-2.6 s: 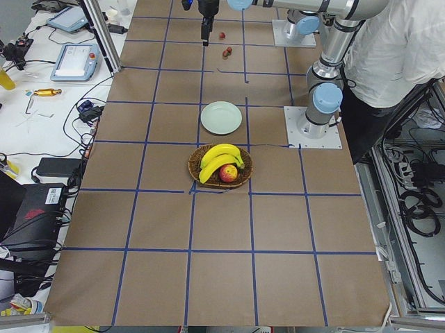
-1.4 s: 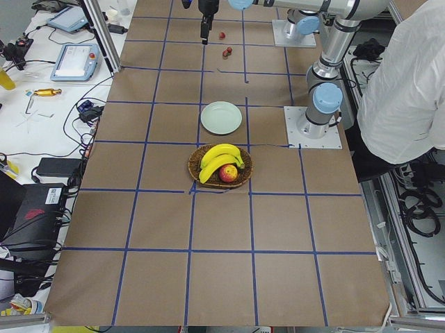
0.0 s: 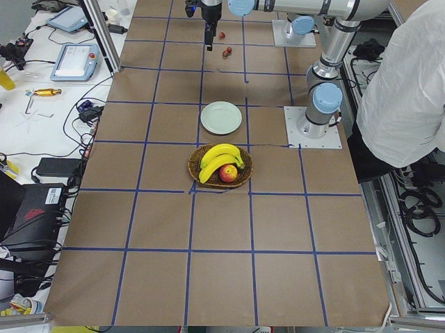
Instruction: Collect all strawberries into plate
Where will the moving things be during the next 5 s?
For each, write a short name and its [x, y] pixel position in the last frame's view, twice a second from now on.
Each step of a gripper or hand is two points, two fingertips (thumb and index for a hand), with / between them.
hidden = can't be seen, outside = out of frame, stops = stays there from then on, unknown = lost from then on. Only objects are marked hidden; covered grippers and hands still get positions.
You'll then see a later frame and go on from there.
red strawberry: [222, 35] [222, 35] [222, 35] [221, 39] [220, 45] [219, 51] [219, 57] [221, 63] [223, 69] stops
human hand: outside outside outside outside outside [394, 150]/[398, 153] [392, 145]/[396, 148] [390, 135]/[393, 139] [387, 125]/[391, 130] [383, 114]/[387, 120] [383, 112]/[387, 118]
robot's right gripper: [213, 23]/[211, 15] [219, 36]/[217, 28] [219, 36]/[220, 28] [222, 39]/[223, 32] [222, 38]/[222, 35] [216, 46]/[216, 43] [223, 66]/[223, 62] [224, 73]/[224, 68] [225, 75]/[225, 66] [221, 68]/[222, 58] [224, 58]/[223, 49]

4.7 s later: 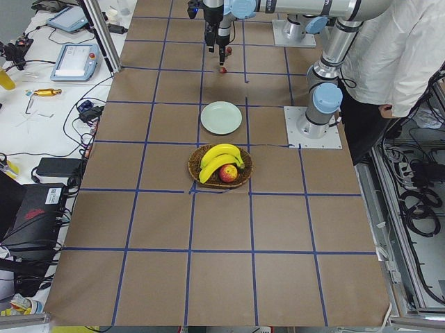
red strawberry: [225, 53] [225, 53] [225, 53] [225, 53] [221, 66] [219, 75] [222, 79] stops
human hand: [381, 111]/[385, 117] [384, 113]/[387, 118] [386, 115]/[389, 119] [389, 117]/[391, 119] [397, 138]/[400, 141] [404, 155]/[406, 158] [407, 162]/[409, 164] [409, 162]/[411, 164] [411, 162]/[413, 164] [409, 150]/[411, 152] [402, 129]/[404, 131]
robot's right gripper: [221, 64]/[222, 54] [225, 59]/[224, 49] [226, 59]/[226, 53] [223, 57]/[223, 54] [216, 65]/[217, 61] [220, 79]/[220, 75] [222, 81]/[222, 77] [221, 76]/[222, 66] [222, 56]/[223, 47] [231, 54]/[231, 45] [232, 53]/[232, 48]

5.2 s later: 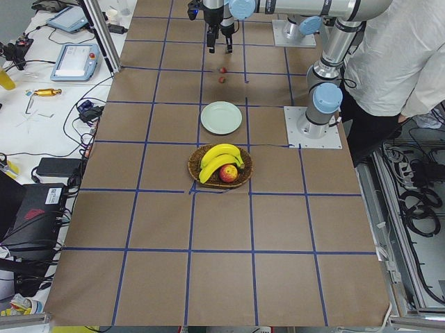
red strawberry: [229, 50] [225, 59] [220, 68] [219, 78] [220, 87] [223, 88] stops
human hand: [399, 120]/[401, 122] [399, 111]/[401, 113] [398, 102]/[400, 104] outside outside outside outside outside outside outside outside
robot's left gripper: [212, 53]/[216, 40] [212, 53]/[216, 40] [212, 53]/[216, 40] [212, 53]/[216, 40] [212, 53]/[216, 40] [212, 53]/[216, 40] [212, 53]/[215, 40] [212, 54]/[215, 40] [212, 54]/[215, 41] [212, 55]/[215, 41] [214, 68]/[217, 55]
robot's right gripper: [231, 52]/[231, 49] [219, 50]/[219, 46] [220, 69]/[220, 66] [222, 86]/[222, 83] [222, 88]/[223, 82] [217, 64]/[218, 55] [214, 24]/[212, 14] outside outside outside outside

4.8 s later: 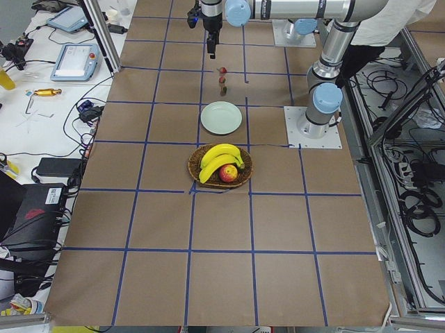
red strawberry: [224, 89] [224, 89] [224, 89] [224, 89] [224, 89] [223, 90] [217, 96] [215, 105] [213, 115] stops
robot's left gripper: [213, 59]/[216, 46] [217, 81]/[219, 69] [220, 92]/[221, 80] [223, 95]/[223, 83] [223, 96]/[223, 85] [222, 94]/[222, 90] [216, 100]/[216, 96] [223, 109]/[224, 102] [219, 95]/[219, 83] [218, 83]/[217, 72] [222, 85]/[221, 75]

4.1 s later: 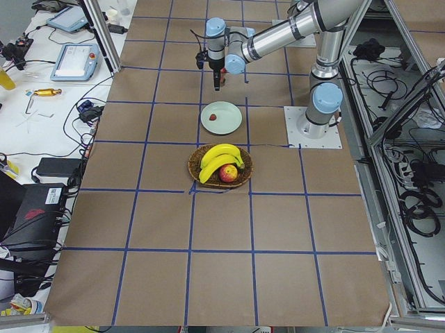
red strawberry: [222, 80] [222, 79] [221, 79] [221, 78] [223, 92] [224, 106] [224, 112] stops
robot's left gripper: [218, 91]/[218, 79] [219, 83]/[218, 72] [222, 85]/[221, 76] [220, 82]/[219, 77] [215, 97]/[215, 93] [219, 113]/[220, 109] [218, 101]/[219, 89] [219, 76]/[220, 65] [226, 75]/[227, 66] [227, 75]/[227, 70] [222, 73]/[223, 70]

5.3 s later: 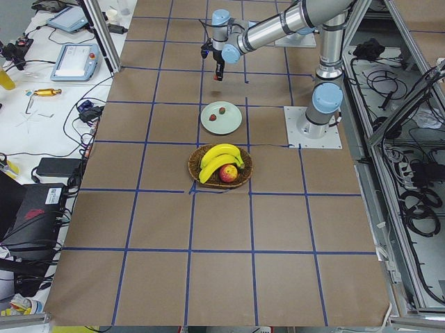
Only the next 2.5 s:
red strawberry: [217, 78] [224, 98] [229, 112] [231, 123] stops
robot's left gripper: [220, 80]/[221, 78] [229, 100]/[230, 98] [233, 116]/[234, 112] [220, 102]/[222, 90] [200, 64]/[204, 50] [198, 50]/[202, 37]

